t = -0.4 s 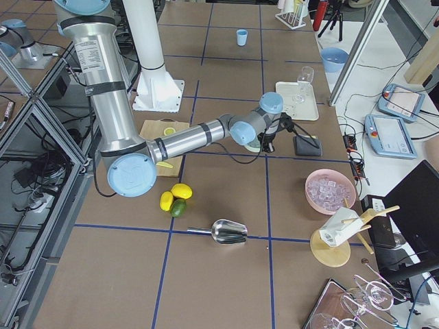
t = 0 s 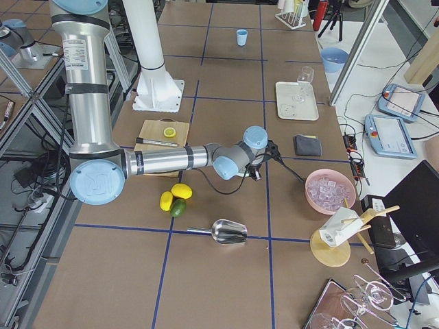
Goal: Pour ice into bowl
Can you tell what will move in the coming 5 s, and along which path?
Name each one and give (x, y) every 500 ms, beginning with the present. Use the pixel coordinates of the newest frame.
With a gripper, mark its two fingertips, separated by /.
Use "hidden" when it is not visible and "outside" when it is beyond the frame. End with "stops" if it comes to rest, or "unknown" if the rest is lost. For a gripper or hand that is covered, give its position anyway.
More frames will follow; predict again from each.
pale green bowl: (242, 163) (241, 168) (239, 172) stops
robot's right gripper: (250, 175)/(251, 175) (246, 182)/(246, 183) (246, 177)/(252, 189) (258, 190)/(267, 210) (257, 207)/(262, 231) (248, 214)/(254, 238) (247, 212)/(251, 237) (240, 213)/(243, 238) stops

